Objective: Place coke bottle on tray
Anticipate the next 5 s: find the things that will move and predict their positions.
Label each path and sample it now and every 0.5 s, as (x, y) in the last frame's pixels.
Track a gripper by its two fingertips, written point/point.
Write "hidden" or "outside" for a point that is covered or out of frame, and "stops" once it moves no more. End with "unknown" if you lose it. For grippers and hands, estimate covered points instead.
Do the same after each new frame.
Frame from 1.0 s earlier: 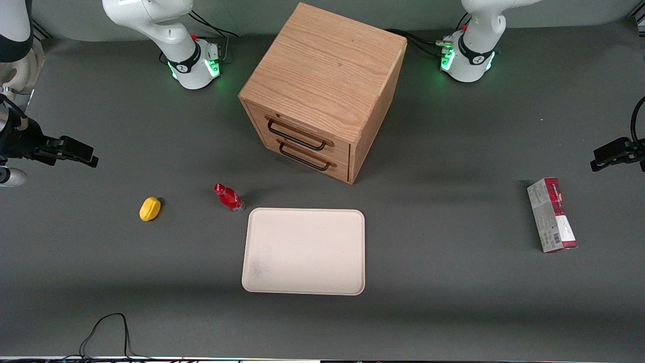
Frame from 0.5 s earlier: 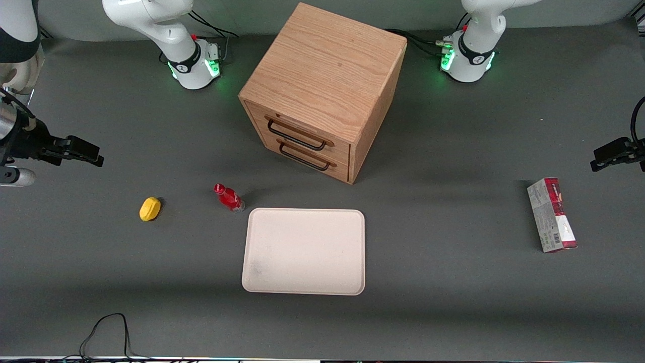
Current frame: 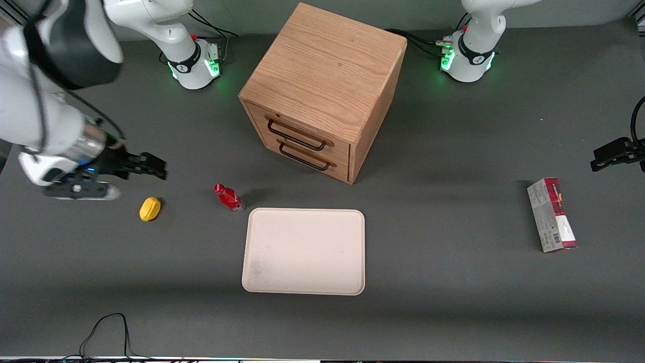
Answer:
red coke bottle: (229, 198) (229, 198) (229, 198) (229, 198) (227, 198) (210, 198) (188, 208) (216, 242) (245, 265) (255, 273) (255, 273)
gripper: (131, 176)/(166, 176) (187, 188)/(218, 188) (203, 189)/(231, 188) (208, 194)/(234, 193) (217, 195)/(228, 195) (200, 197)/(212, 197) (149, 196)/(164, 197) (192, 237)/(206, 239) (230, 264)/(242, 266) (242, 271)/(254, 273) (230, 274)/(261, 278)

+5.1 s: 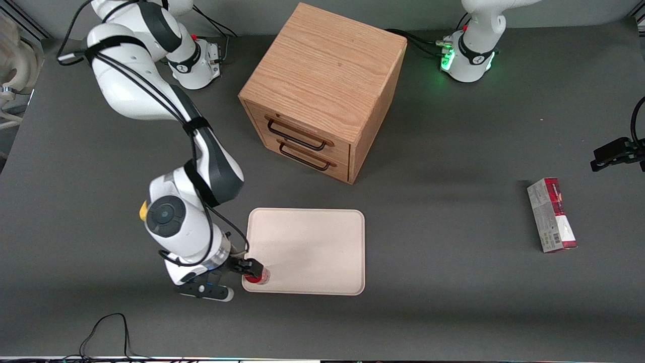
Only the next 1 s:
gripper: (226, 271)/(256, 276) (153, 234)/(189, 236) (75, 171)/(112, 173)

